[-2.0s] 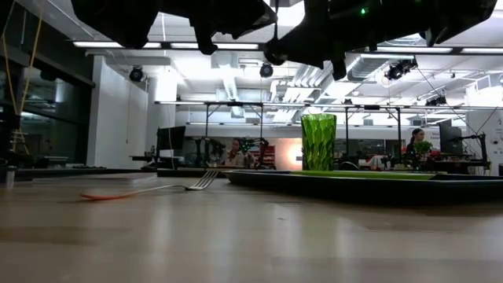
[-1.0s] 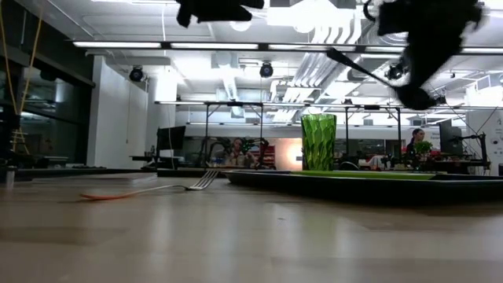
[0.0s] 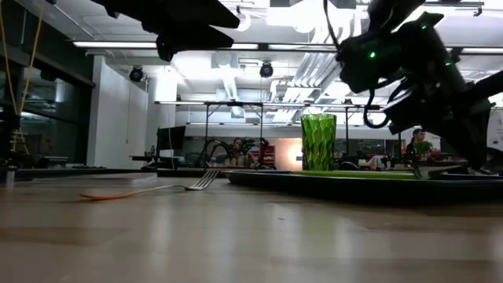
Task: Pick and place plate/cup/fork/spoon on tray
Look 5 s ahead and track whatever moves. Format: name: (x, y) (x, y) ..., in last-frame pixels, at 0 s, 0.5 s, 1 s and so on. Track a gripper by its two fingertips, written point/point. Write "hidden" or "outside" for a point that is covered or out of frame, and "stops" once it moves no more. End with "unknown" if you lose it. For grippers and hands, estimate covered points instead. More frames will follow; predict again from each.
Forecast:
green plate: (362, 175) (362, 175) (362, 175) (362, 175) (362, 175) (362, 175) (361, 175) (352, 175) (347, 175) stops
robot's left gripper: (234, 41)/(239, 24) (233, 42)/(237, 25) (233, 41)/(238, 25) (233, 42)/(238, 25) (232, 42)/(238, 26) (233, 42)/(238, 26) (233, 41)/(238, 25) (233, 42)/(238, 26) (232, 43)/(237, 28) (190, 90)/(198, 78) (172, 181)/(185, 179)
robot's right gripper: (481, 163)/(481, 163) (500, 183)/(500, 183) (490, 185)/(490, 185) outside/(480, 185) (464, 163)/(446, 160) (426, 154)/(426, 154) (426, 164)/(426, 164) (413, 175)/(413, 175) (396, 162)/(396, 162) (361, 115)/(361, 115) (355, 107)/(355, 107)

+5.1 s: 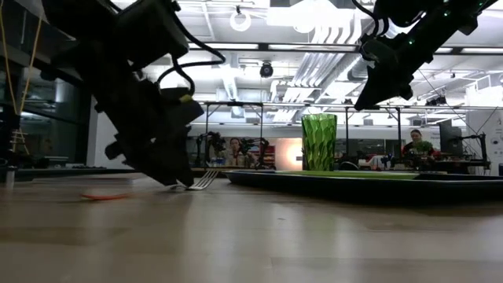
orange-handled fork: (150, 188) (150, 188) (160, 155) (244, 97) (335, 69) (307, 57) (295, 53) (293, 54) stops
robot's left gripper: (177, 187)/(190, 186) (171, 195)/(180, 195) (183, 159)/(183, 159) (282, 88)/(282, 88) (348, 72)/(348, 72) (315, 47)/(316, 47) (309, 52)/(309, 52) (306, 55)/(306, 55) stops
robot's right gripper: (355, 108)/(355, 108) (355, 108)/(355, 108) (355, 108)/(355, 108) (347, 98)/(347, 98) (369, 109)/(369, 109) (401, 128)/(401, 128) (406, 175)/(406, 175) (397, 187)/(397, 187) (402, 187)/(402, 187) (397, 192)/(397, 192) (396, 190)/(396, 190)

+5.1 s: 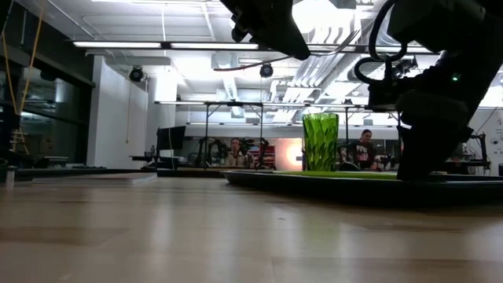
orange-handled fork: (291, 56) (291, 56) (291, 56) (321, 75) (406, 101) (407, 116) (418, 145) (429, 166) (440, 180) stops
robot's left gripper: (306, 55)/(306, 55) (306, 55)/(306, 55) (305, 55)/(305, 55) (330, 72)/(330, 72) (412, 93)/(413, 93) (421, 109)/(422, 109) (439, 140)/(440, 139) (436, 161)/(440, 160) (425, 168)/(437, 166) (385, 117)/(398, 116) (295, 78)/(295, 78)
robot's right gripper: (397, 190)/(397, 190) (404, 192)/(404, 192) (404, 186)/(404, 186) (414, 114)/(414, 114) (403, 71)/(403, 71) (399, 66)/(399, 66) (399, 65)/(399, 65) (399, 65)/(399, 65) (399, 65)/(399, 65) (415, 82)/(415, 82) (488, 142)/(488, 142)

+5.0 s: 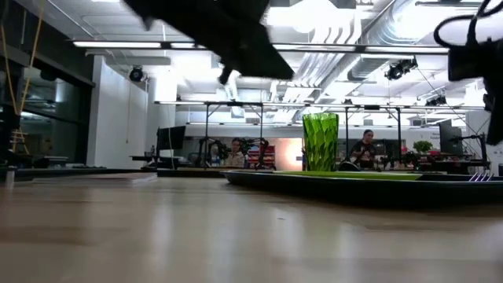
orange-handled fork: (442, 183) (442, 183) (440, 183) (431, 183) stops
robot's left gripper: (295, 78)/(295, 78) (263, 28)/(263, 28) (264, 37)/(264, 37) (263, 41)/(263, 41) (220, 13)/(220, 13) (202, 30)/(202, 30) (174, 54)/(174, 54) (149, 62)/(149, 62) (137, 51)/(137, 51) (136, 59)/(136, 59) (136, 60)/(136, 60)
robot's right gripper: (488, 142)/(488, 142) outside (496, 180)/(496, 180) (476, 177)/(476, 177) (423, 105)/(423, 105) (390, 85)/(390, 85) (392, 66)/(392, 66) (388, 59)/(388, 59) (397, 55)/(397, 55) (409, 43)/(409, 43) (397, 55)/(397, 55)

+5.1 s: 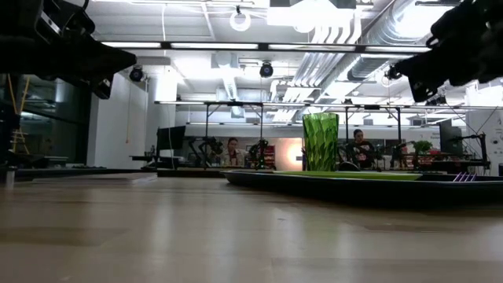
robot's left gripper: (136, 60)/(136, 60) (136, 61)/(136, 60) (127, 36)/(127, 36) (114, 52)/(113, 51) (118, 54)/(118, 54) stops
robot's right gripper: (396, 65)/(396, 65) (400, 73)/(400, 73) (399, 77)/(399, 77) (401, 70)/(401, 70) (402, 63)/(402, 63) stops

